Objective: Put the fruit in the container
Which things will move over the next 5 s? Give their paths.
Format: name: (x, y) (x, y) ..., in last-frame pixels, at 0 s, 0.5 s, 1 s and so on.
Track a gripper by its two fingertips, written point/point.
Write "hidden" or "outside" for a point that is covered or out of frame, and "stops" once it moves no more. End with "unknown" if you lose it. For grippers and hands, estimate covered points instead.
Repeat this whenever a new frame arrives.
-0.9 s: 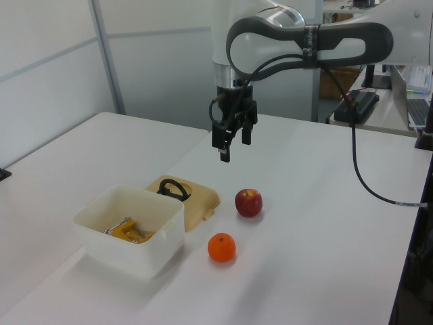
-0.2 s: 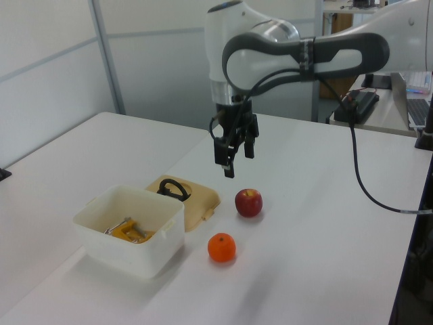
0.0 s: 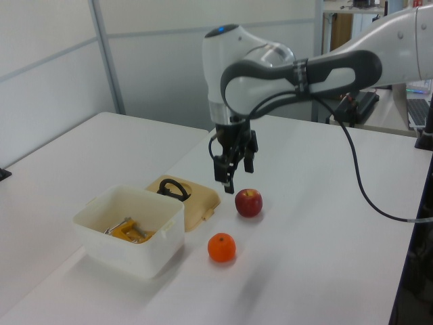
orange: (222, 247) (222, 247) (221, 247) (219, 248) (217, 249) (219, 246) (217, 239) (204, 213) (184, 182) (166, 200) (163, 226)
gripper: (249, 172)/(230, 191) (246, 215)/(231, 239) (248, 222)/(233, 247) (231, 229)/(216, 255) (225, 238)/(210, 263) (228, 234)/(212, 257) (227, 236)/(213, 256) (212, 199)/(196, 216) (194, 165)/(174, 177) (177, 196)/(155, 208) (181, 189)/(155, 205)

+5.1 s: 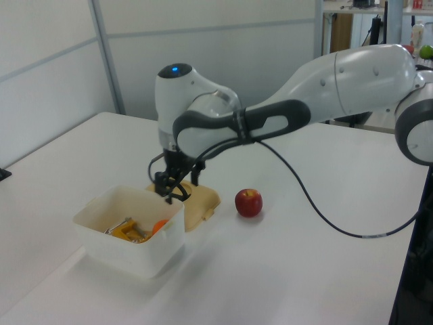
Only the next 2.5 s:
gripper: (193, 185)/(169, 202) (245, 161)/(227, 178) (265, 180)/(251, 199) (262, 180)/(248, 200) (260, 171)/(245, 191) (254, 191)/(240, 212)

